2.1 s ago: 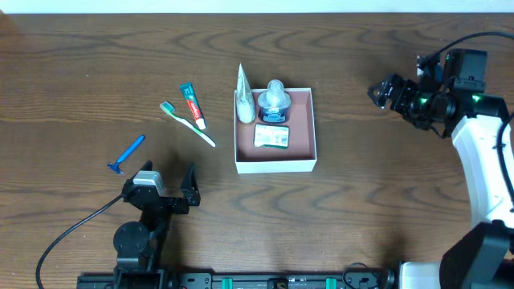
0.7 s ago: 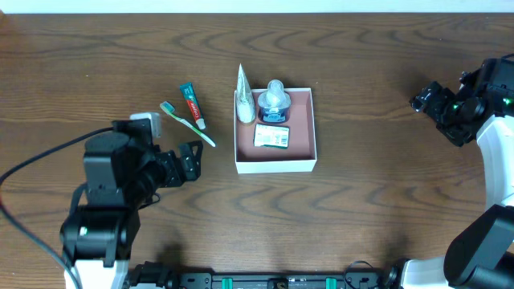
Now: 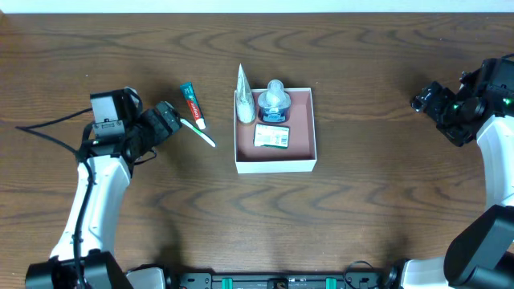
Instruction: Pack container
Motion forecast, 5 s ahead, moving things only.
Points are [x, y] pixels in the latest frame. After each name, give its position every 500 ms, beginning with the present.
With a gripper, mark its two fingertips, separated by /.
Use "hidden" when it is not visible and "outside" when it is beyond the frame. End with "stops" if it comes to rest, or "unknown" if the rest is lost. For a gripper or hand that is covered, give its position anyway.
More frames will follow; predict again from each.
small toothpaste tube: [193, 105] [193, 105] [193, 105] [193, 105] [193, 105] [193, 105] [192, 106] [190, 108] [212, 61] [296, 83] [308, 118]
robot's left gripper: [149, 134]/[177, 113] [161, 126]/[193, 108] [163, 97]/[197, 83] [171, 111]/[206, 100] [179, 117]/[212, 108] [185, 112]/[207, 106] [194, 114]/[199, 112] [193, 117]/[194, 117] [210, 68]/[211, 68] [296, 99]/[297, 100] [309, 123]/[310, 124]

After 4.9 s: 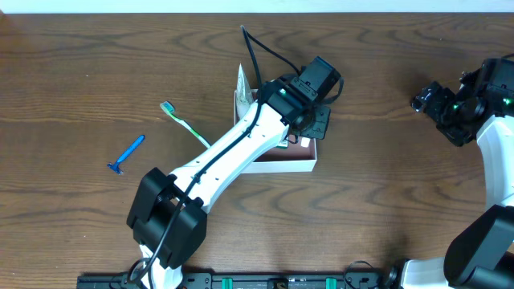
small toothpaste tube: [309, 118] [304, 116] [302, 132] stops
robot's left gripper: [311, 124]/[312, 124] [304, 122]/[305, 122] [295, 117]/[319, 117] [286, 112]/[317, 115] [190, 95]/[231, 89] [159, 104]/[188, 89] [176, 122]/[200, 109] [174, 124]/[196, 110] [179, 135]/[198, 122] [181, 140]/[196, 130] [184, 137]/[187, 135]

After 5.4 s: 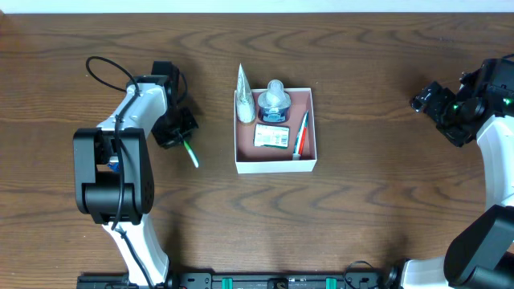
green and white toothbrush: [182, 136] [201, 103] [253, 96] [282, 120] [276, 138] [275, 145] stops
robot's left gripper: [185, 142]/[185, 142] [188, 97]/[188, 97] [266, 106]/[267, 106] [277, 130]/[277, 131] [268, 127]/[268, 134] [275, 123]/[274, 139] [223, 100]/[250, 132] [118, 117]/[163, 112] [134, 138]/[171, 129] [125, 122]/[162, 129] [115, 138]/[146, 143]

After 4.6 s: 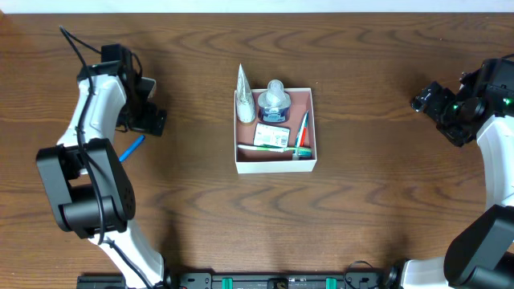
blue disposable razor: [127, 154] [127, 154] [127, 154] [145, 145] [171, 121] [218, 57] hidden hidden hidden hidden hidden
robot's left gripper: [122, 124]/[158, 132] [116, 139]/[144, 144] [124, 147]/[142, 151] [140, 143]/[141, 143] [171, 112]/[172, 111] [221, 45]/[222, 46] [289, 102]/[290, 103] [281, 125]/[281, 126] [287, 118]/[293, 152] [299, 111]/[307, 156] [271, 117]/[298, 170]

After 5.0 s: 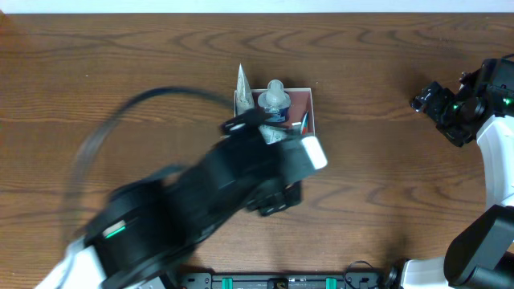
robot's left gripper: [271, 117]/[298, 170] [146, 177]/[189, 232] [96, 199]/[153, 214] [84, 216]/[141, 215] [128, 158]/[181, 169] [149, 154]/[196, 168] [155, 155]/[198, 167] [154, 160]/[196, 168] stops

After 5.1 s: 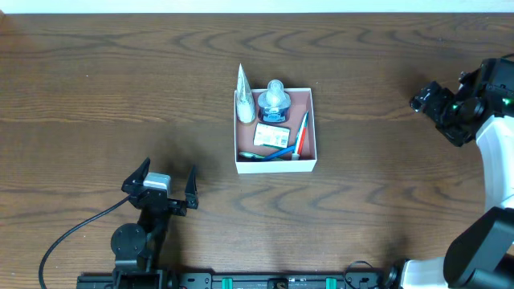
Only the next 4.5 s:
robot's right gripper: [412, 99]/[440, 125] [361, 95]/[398, 106] [378, 142]/[416, 151] [376, 155]/[419, 153] [368, 163]/[410, 158] [368, 164]/[413, 157] [369, 164]/[414, 157] [380, 160]/[424, 160] stops

